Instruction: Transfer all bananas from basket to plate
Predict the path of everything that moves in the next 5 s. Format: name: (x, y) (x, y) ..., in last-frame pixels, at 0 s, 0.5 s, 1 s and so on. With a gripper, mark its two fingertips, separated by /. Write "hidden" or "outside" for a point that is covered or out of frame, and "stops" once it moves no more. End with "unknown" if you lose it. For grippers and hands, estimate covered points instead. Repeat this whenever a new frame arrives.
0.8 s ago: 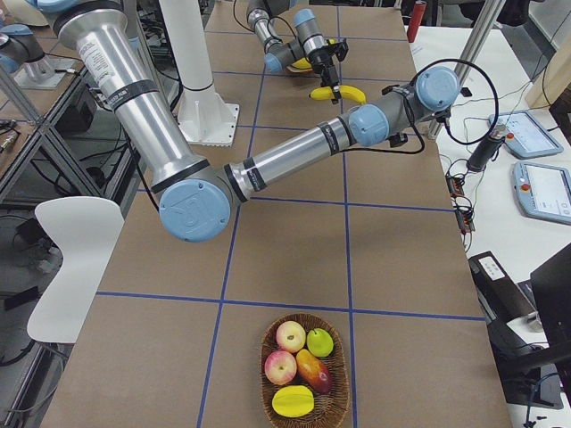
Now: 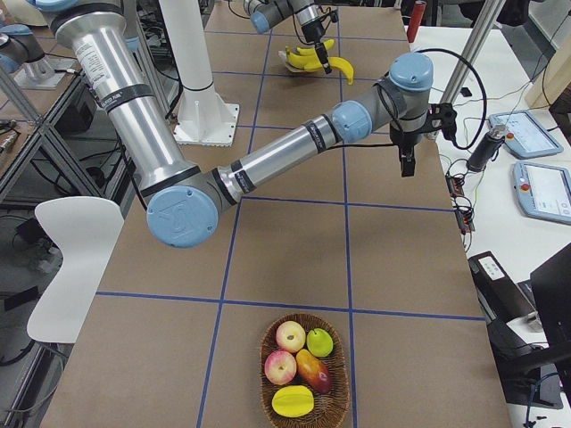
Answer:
curved yellow banana: (334, 66) (329, 52) (323, 38) (319, 37) (316, 40) (312, 45) (310, 49) (308, 51) stops
robot's left gripper: (329, 64)/(328, 66) (322, 49)/(320, 53) (320, 39)/(318, 44) (318, 37)/(315, 42) (314, 44)/(312, 49) (311, 49)/(308, 53) (309, 51)/(307, 55) (309, 51)/(306, 55) (309, 50)/(306, 56) (310, 47)/(305, 55) (312, 43)/(307, 51)
robot's right gripper: (399, 161)/(403, 188) (382, 188)/(385, 213) (374, 193)/(376, 217) (371, 191)/(373, 215) (368, 189)/(369, 213) stops

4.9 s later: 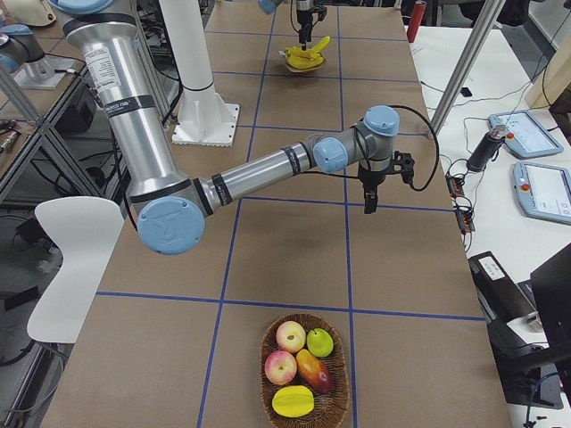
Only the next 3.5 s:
robot's left gripper: (310, 45)/(305, 53) (329, 26)/(323, 35) outside/(342, 8) outside outside outside/(336, 1) stops
robot's right gripper: (366, 188)/(368, 212) (368, 197)/(370, 220) (367, 210)/(370, 233) (367, 250)/(371, 280) (349, 275)/(348, 309) (329, 281)/(325, 314) stops

